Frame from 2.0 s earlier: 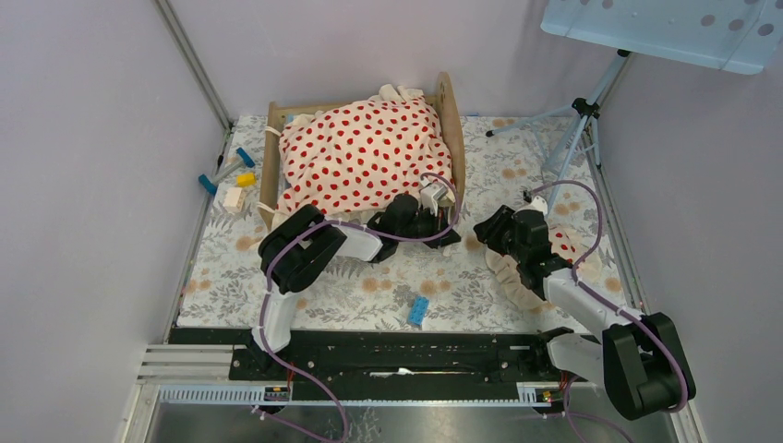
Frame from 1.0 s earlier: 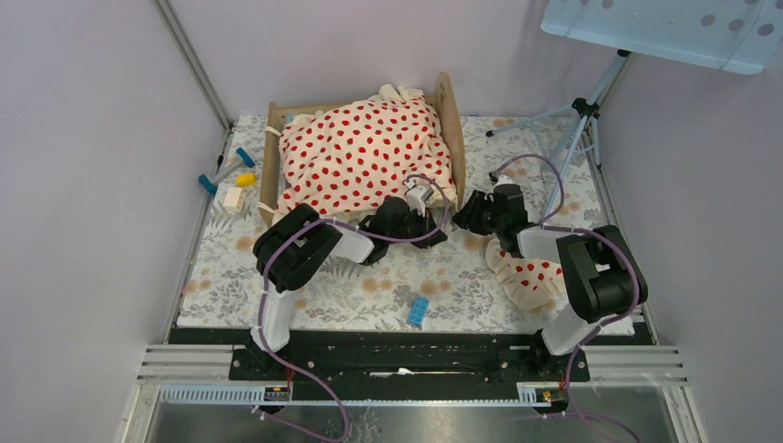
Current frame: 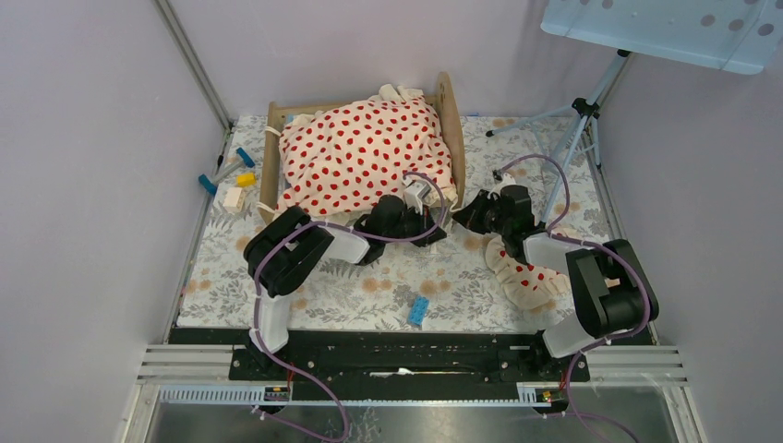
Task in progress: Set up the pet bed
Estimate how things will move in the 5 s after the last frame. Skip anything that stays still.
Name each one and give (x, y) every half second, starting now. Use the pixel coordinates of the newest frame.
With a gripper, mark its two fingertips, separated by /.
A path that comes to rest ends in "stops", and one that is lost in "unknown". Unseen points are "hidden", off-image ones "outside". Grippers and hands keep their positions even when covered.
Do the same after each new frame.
robot's left gripper: (445, 233)/(446, 233) (446, 237)/(446, 237) (452, 231)/(452, 232) (454, 227)/(454, 227) (452, 223)/(452, 224) (455, 221)/(455, 221) (458, 225)/(458, 225) (461, 234)/(462, 234) stops
robot's right gripper: (455, 216)/(455, 216) (445, 217)/(445, 217) (451, 225)/(451, 225) (456, 233)/(456, 233) (458, 235)/(458, 235) (458, 235)/(458, 235) (457, 234)/(457, 234) (455, 233)/(461, 235) (467, 232)/(480, 237) (466, 229)/(475, 245) (463, 231)/(466, 242)

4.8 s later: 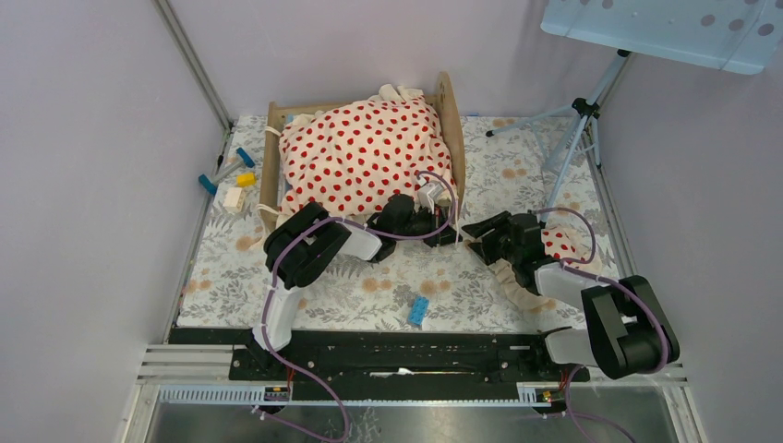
robot's left gripper: (462, 237)/(463, 237) (463, 238)/(463, 238) (461, 238)/(463, 239) (453, 231)/(457, 233) (440, 233)/(445, 236) (441, 241)/(446, 246) (444, 242)/(445, 243) (434, 247)/(434, 248) (414, 248)/(415, 248) (394, 237)/(394, 237) (390, 236)/(399, 240)
robot's right gripper: (464, 227)/(470, 243) (463, 234)/(464, 236) (466, 239)/(466, 239) (466, 239)/(466, 239) (466, 237)/(466, 237) (466, 237)/(466, 237) (466, 237)/(466, 237) (469, 231)/(469, 231) (479, 207)/(479, 207) (484, 171)/(484, 171) (483, 178)/(483, 178)

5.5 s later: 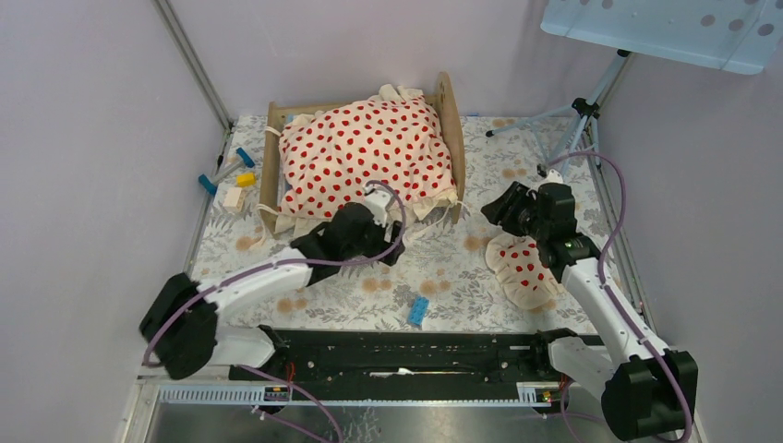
wooden pet bed frame: (363, 159) (363, 159) (363, 159) (363, 159) (363, 159) (363, 159) (363, 159) (366, 159) (377, 159) (388, 163) (399, 178)
large red-dotted ruffled cushion: (367, 162) (367, 162) (367, 162) (367, 162) (368, 162) (370, 164) (371, 165) (373, 165) (384, 165) (396, 169) (408, 184)
robot's left gripper: (378, 235)/(403, 247) (336, 239)/(369, 244) (323, 241)/(357, 244) (322, 242)/(356, 245) (322, 243)/(356, 246) (321, 244)/(355, 246) (306, 233)/(345, 233) (267, 201)/(308, 191) (255, 210)/(295, 198) (252, 214)/(292, 202) (269, 224)/(307, 216)
robot's right gripper: (482, 209)/(494, 214) (447, 204)/(459, 210) (442, 198)/(448, 205) (439, 198)/(443, 203) (443, 197)/(443, 197) (453, 224)/(453, 224) (467, 198)/(490, 211) (458, 157)/(482, 163) (473, 140)/(491, 141) (479, 144)/(484, 143) (489, 150)/(495, 148)

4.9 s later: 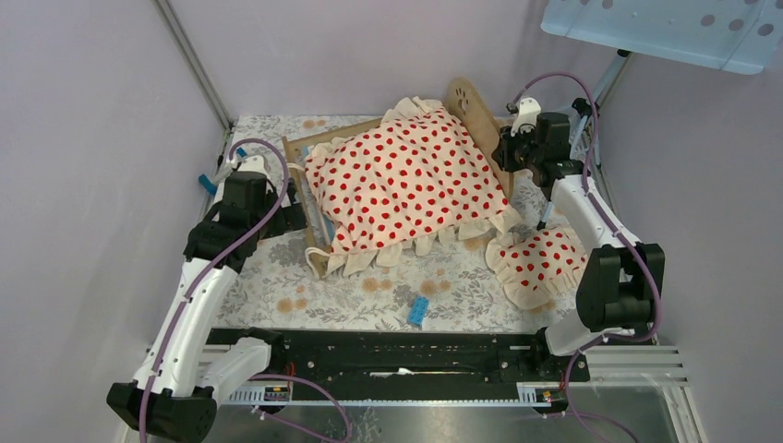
robot's left gripper: (264, 223)/(303, 214) (273, 240)/(306, 231) (296, 261)/(320, 249) (311, 251)/(317, 248) (317, 248)/(318, 248) (328, 256)/(329, 256) (334, 248)/(335, 248) (337, 251)/(338, 251) (335, 254)/(336, 253) (328, 254)/(339, 252) (327, 250)/(337, 249)
robot's right gripper: (492, 155)/(496, 154) (488, 139)/(513, 139) (498, 163)/(522, 162) (491, 177)/(512, 176) (488, 185)/(507, 184) (428, 222)/(444, 210) (363, 274)/(370, 246) (341, 272)/(343, 243) (338, 268)/(337, 247) (340, 259)/(340, 259) (354, 262)/(354, 262)

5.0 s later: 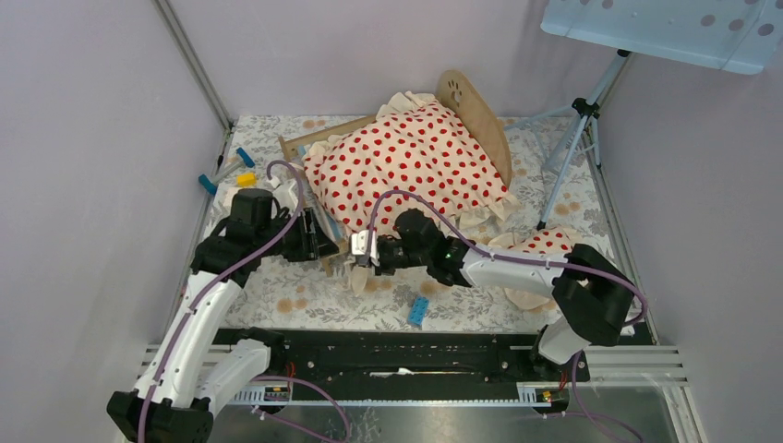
robot's left gripper: (326, 249)/(337, 248) (339, 258)/(349, 258) (347, 263)/(359, 264) (354, 260)/(366, 262) (363, 272)/(373, 275) (366, 268)/(376, 270) (372, 270)/(373, 270) (365, 270)/(373, 271) (361, 276)/(373, 276) (371, 265)/(375, 265) (358, 260)/(359, 260)
robot's right gripper: (354, 262)/(354, 262) (364, 255)/(364, 255) (364, 255)/(364, 255) (365, 255)/(365, 255) (366, 256)/(366, 256) (366, 256)/(366, 256) (366, 256)/(366, 256) (368, 255)/(368, 255) (367, 255)/(367, 255) (367, 253)/(367, 253) (370, 255)/(371, 244)

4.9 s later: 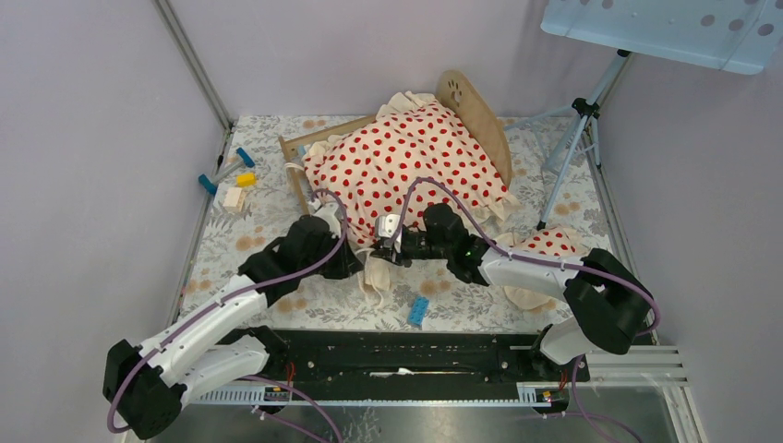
robot's left gripper: (361, 265)/(361, 265) (345, 244)/(346, 244) (337, 212)/(337, 213) (328, 199)/(329, 199) (325, 216)/(328, 218) (316, 224)/(332, 232) (312, 221)/(332, 227) (297, 202)/(330, 199) (304, 172)/(330, 160) (311, 171)/(336, 160) (323, 162)/(324, 161)
robot's right gripper: (369, 254)/(370, 247) (378, 260)/(382, 238) (382, 264)/(386, 240) (384, 269)/(389, 244) (387, 273)/(392, 247) (394, 279)/(400, 251) (394, 274)/(408, 250) (402, 246)/(426, 235) (426, 170)/(458, 168) (419, 139)/(449, 137) (430, 141)/(433, 141)

